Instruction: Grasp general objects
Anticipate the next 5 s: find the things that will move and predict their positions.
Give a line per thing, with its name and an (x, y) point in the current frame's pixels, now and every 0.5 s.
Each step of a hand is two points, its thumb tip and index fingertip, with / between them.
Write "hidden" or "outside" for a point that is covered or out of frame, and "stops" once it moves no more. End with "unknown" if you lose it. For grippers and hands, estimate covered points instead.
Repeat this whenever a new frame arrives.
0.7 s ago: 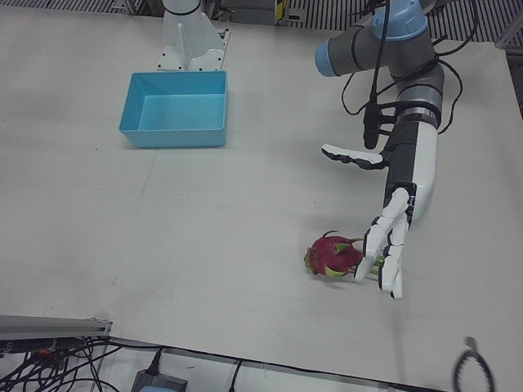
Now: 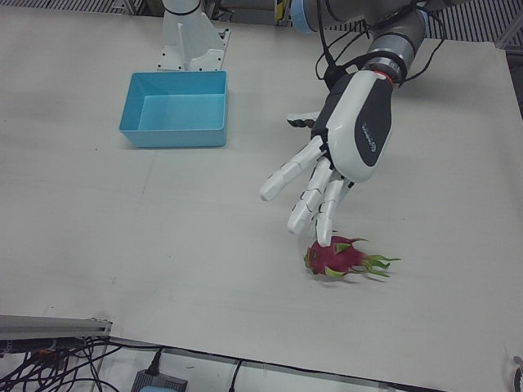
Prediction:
white five-fingered robot hand: (288, 120)/(263, 197) (293, 145)/(270, 219) (298, 169)/(277, 241) (304, 193)/(284, 263) (317, 209)/(302, 285) (330, 225)/(319, 308) (335, 230)/(326, 314) (334, 228)/(325, 308) (332, 225)/(324, 302) (334, 228)/(326, 302) (337, 234)/(331, 300)

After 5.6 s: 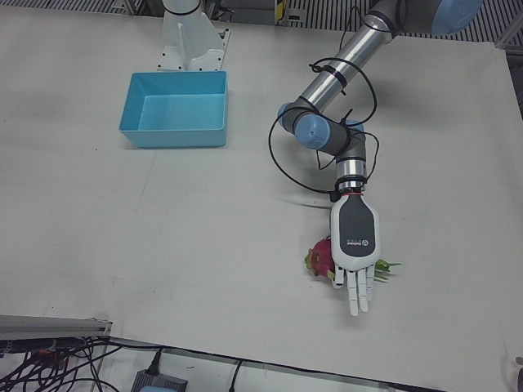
pink dragon fruit: (343, 260) (338, 257) (333, 255) (293, 225) (244, 189) (194, 152) (164, 115) (138, 78) (127, 60) (128, 54) (128, 48)
white five-fingered robot hand: (339, 238)/(337, 286) (337, 236)/(335, 285) (335, 233)/(333, 285) (302, 207)/(286, 254) (259, 175)/(226, 214) (216, 143)/(165, 174) (186, 109)/(133, 134) (159, 75)/(106, 94) (148, 58)/(96, 74) (148, 54)/(97, 68) (149, 49)/(98, 61)

